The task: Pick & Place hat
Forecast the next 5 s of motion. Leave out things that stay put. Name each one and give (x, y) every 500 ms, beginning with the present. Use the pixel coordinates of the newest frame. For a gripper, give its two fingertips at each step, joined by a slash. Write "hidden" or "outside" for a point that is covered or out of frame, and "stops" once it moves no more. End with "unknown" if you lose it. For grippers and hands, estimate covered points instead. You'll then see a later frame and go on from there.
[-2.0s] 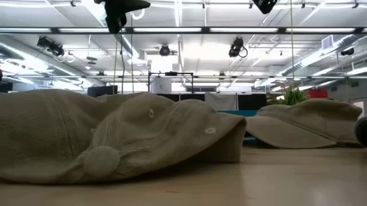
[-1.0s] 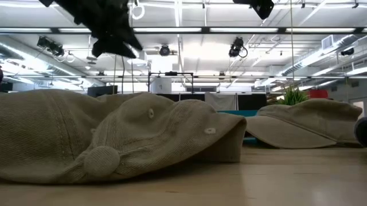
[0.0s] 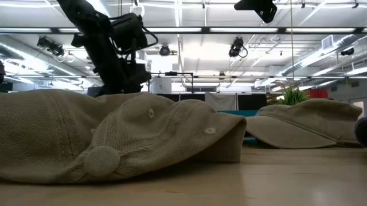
tan baseball cap: hidden hidden (143, 74) (127, 54) hidden hidden hidden hidden hidden hidden hidden
robot's left gripper: (132, 120)/(139, 119) (139, 109)/(139, 109) (146, 50)/(146, 50) (106, 52)/(106, 52) (112, 71)/(112, 71) (112, 95)/(112, 95) (118, 95)/(119, 95) (117, 101)/(122, 101) (124, 95)/(125, 95) (123, 107)/(123, 107) (131, 102)/(131, 102)
robot's right gripper: outside/(235, 9) outside/(237, 12) outside/(238, 13) outside/(239, 15) stops

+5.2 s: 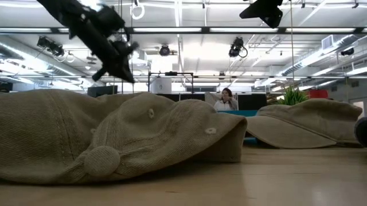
tan baseball cap: (112, 136) (112, 136) (112, 136) (111, 136) (106, 134) (117, 98) (128, 63) (139, 27) (127, 39) (120, 58) (116, 79)
robot's left gripper: (135, 82)/(135, 82) (133, 23)/(133, 9) (119, 44)/(113, 19) (165, 81)/(162, 75) (149, 113)/(144, 112) (143, 118)/(143, 118) (160, 54)/(160, 54) (141, 21)/(141, 21) (130, 33)/(130, 33) (124, 45)/(124, 45) (115, 74)/(115, 74)
robot's right gripper: (242, 1)/(241, 17) (242, 1)/(241, 17) (244, 3)/(242, 19) (250, 12)/(248, 27) (257, 18)/(254, 32) stops

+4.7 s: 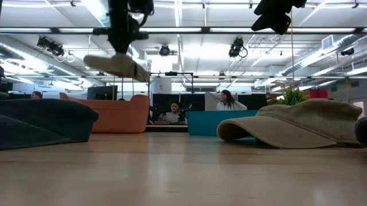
tan baseball cap: (118, 67) (114, 87) (111, 107) (112, 108) stops
tan baseball cap: (296, 124) (296, 124) (296, 124) (296, 124) (296, 124) (296, 124) (296, 124) (296, 124) (296, 124) (296, 124) (286, 109)
robot's left gripper: (121, 60)/(122, 60) (117, 82)/(117, 82) (114, 106)/(115, 106) (118, 107)/(124, 106) (124, 88)/(128, 88) (121, 89)/(121, 89) (132, 97)/(132, 97) (131, 95)/(131, 95) (151, 35)/(152, 34) (157, 24)/(163, 13) (153, 15)/(160, 1)
robot's right gripper: (255, 16)/(252, 30) (255, 16)/(252, 31) (255, 16)/(252, 31) (255, 16)/(252, 31) (255, 16)/(252, 30) (255, 16)/(252, 30) (255, 16)/(252, 30) (253, 16)/(251, 30) (269, 46)/(269, 57) (282, 111)/(286, 112) (286, 126)/(286, 126)

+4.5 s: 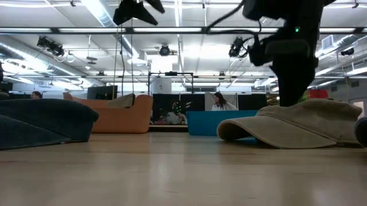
tan baseball cap: (296, 124) (286, 109) (275, 94) (264, 79) (249, 64) (228, 49) (212, 49) (163, 48) (117, 51) (110, 72) (108, 91)
robot's left gripper: (157, 24)/(163, 13) (153, 15)/(160, 1) (154, 30)/(164, 17) (203, 38)/(211, 25) (210, 43)/(215, 34) (219, 32)/(221, 22) (217, 31)/(218, 30) (172, 38)/(172, 38) (123, 35)/(123, 35) (119, 57)/(119, 57) (103, 86)/(103, 86)
robot's right gripper: (282, 111)/(286, 112) (286, 126)/(286, 126) (272, 79)/(272, 79) (259, 58)/(259, 58) (238, 35)/(238, 35) (221, 16)/(221, 16) (218, 16)/(218, 18) (218, 9)/(220, 28) (220, 12)/(221, 29) (219, 16)/(222, 32) (218, 19)/(221, 34)

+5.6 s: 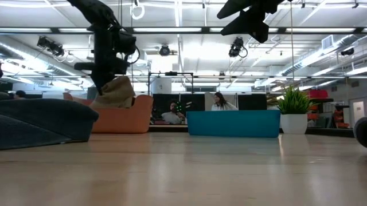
dark blue baseball cap: (362, 132) (362, 132) (362, 132) (362, 132) (362, 132) (362, 133) (362, 133) hidden hidden hidden (270, 62)
robot's left gripper: (104, 95)/(102, 95) (106, 91)/(100, 92) (132, 55)/(134, 53) (159, 24)/(161, 16) (163, 7)/outside outside outside outside outside stops
robot's right gripper: (218, 19)/(221, 34) (218, 19)/(221, 34) (218, 8)/(220, 25) outside outside outside outside outside (362, 18)/(362, 18) (285, 33)/(285, 33) (256, 49)/(256, 49)

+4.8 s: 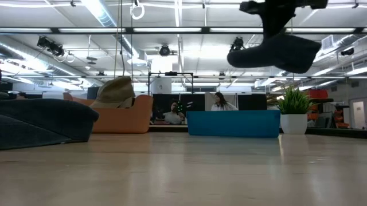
dark blue baseball cap: (277, 54) (260, 75) (243, 95) (237, 99) (242, 101) (244, 108) (245, 116) (245, 120) hidden hidden hidden
blue plastic bin: (233, 124) (233, 124) (233, 124) (233, 124) (233, 124) (237, 124) (242, 124) stops
robot's left gripper: outside outside outside outside outside outside outside outside (138, 16)/(143, 1) (81, 48)/(82, 37) (44, 100)/(44, 101)
robot's right gripper: (268, 45)/(268, 45) (251, 55)/(251, 55) (236, 85)/(236, 85) (237, 90)/(237, 90) (240, 86)/(240, 86) (245, 103)/(245, 103) (247, 104)/(244, 103) (249, 99)/(244, 97) (255, 56)/(250, 59) (261, 45)/(251, 51) (264, 39)/(252, 47)

